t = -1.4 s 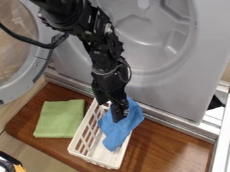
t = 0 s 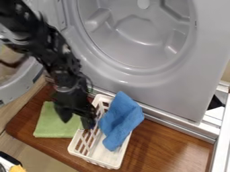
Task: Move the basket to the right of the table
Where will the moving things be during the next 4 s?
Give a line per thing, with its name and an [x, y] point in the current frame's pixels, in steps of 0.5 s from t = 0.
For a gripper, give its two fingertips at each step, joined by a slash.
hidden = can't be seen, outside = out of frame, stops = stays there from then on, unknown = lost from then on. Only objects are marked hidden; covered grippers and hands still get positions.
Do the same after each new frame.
white plastic basket: [103, 132] [106, 135] [109, 137] [110, 137] [135, 134] [166, 138] [182, 146] [187, 149] [185, 151]
blue cloth: [121, 121] [124, 124] [127, 127] [128, 128] [153, 125] [183, 130] [199, 139] [204, 143] [202, 145]
black robot gripper: [65, 121]/[87, 129] [77, 128]/[90, 134] [89, 135]/[93, 139] [90, 134]/[94, 137] [113, 129]/[117, 132] [142, 133]/[146, 136] [158, 143]/[162, 147] [161, 145]/[170, 149] [154, 139]/[175, 147]

